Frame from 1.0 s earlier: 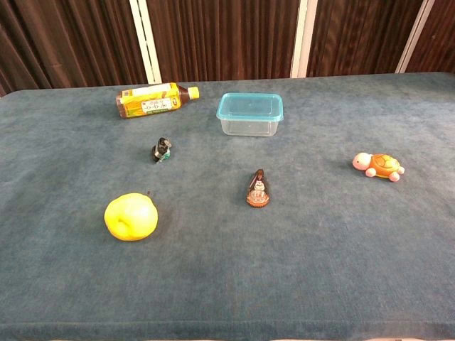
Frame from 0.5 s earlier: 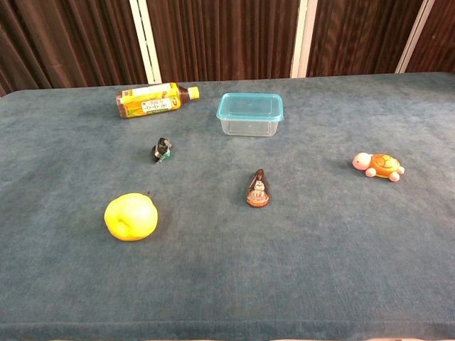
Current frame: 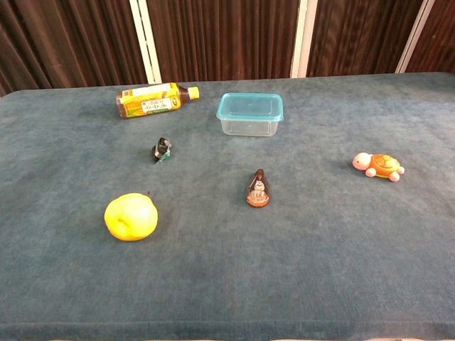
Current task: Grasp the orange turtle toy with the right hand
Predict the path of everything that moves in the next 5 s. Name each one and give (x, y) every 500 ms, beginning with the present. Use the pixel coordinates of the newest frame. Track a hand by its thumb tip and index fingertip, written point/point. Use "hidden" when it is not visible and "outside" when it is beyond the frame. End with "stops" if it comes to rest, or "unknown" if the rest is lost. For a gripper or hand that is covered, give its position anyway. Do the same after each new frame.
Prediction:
orange turtle toy: (378, 166) (378, 166) (378, 166) (372, 163) (370, 158) (371, 157) (367, 163) (364, 167) (363, 165) (373, 158) (372, 164)
right robot hand: outside (452, 146)/(437, 108) (420, 166)/(409, 134) (393, 172)/(385, 148) (384, 167)/(382, 151) (386, 165)/(385, 153) (391, 170)/(382, 124) (385, 167)/(376, 130) (371, 173)/(371, 154) (375, 166)/(382, 154) (389, 168)/(372, 133)

